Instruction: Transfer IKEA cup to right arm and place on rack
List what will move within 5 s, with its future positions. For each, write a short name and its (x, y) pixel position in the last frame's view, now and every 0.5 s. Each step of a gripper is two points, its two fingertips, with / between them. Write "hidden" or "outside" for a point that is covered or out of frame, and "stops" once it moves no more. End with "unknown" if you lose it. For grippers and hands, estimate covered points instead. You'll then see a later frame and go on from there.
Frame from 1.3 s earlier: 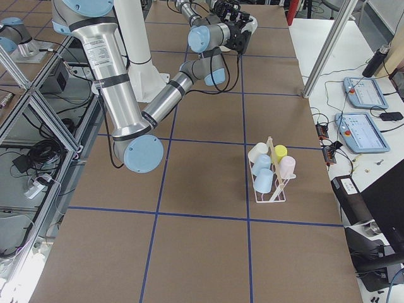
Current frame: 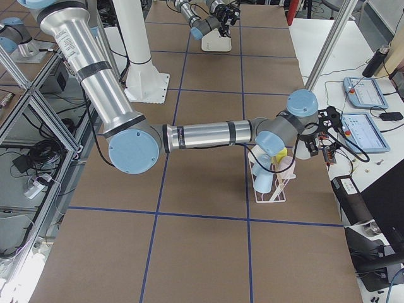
white IKEA cup: (303, 148) (299, 162) (297, 167) (294, 170) (292, 174) (291, 177) (291, 179) stops
robot's left gripper: (230, 36)/(238, 19) (230, 36)/(238, 20) (230, 38)/(238, 21) (230, 38)/(238, 22) (230, 38)/(238, 22) (230, 38)/(238, 22) (231, 40)/(238, 24) (237, 40)/(240, 28) (244, 18)/(243, 15) outside/(247, 2) outside
robot's right gripper: (307, 137)/(312, 151) (302, 152)/(310, 166) (300, 157)/(307, 170) (298, 159)/(305, 172) (295, 163)/(302, 176) (292, 167)/(299, 179) (290, 166)/(299, 184) (297, 158)/(304, 177) (276, 169)/(280, 190) (251, 178)/(254, 200) (245, 182)/(248, 204)

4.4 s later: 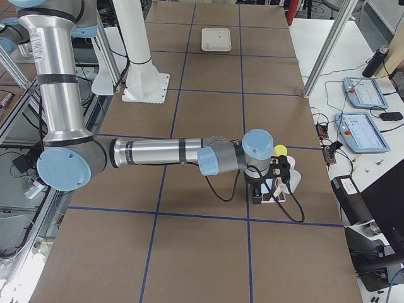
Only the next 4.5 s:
robot's left gripper: outside/(246, 4) outside outside outside outside outside stops
robot's right gripper: (253, 177)/(256, 199) (246, 182)/(248, 204) (244, 182)/(246, 204) (241, 185)/(243, 207) (247, 181)/(249, 203) (249, 176)/(250, 197) (252, 170)/(254, 192) stops

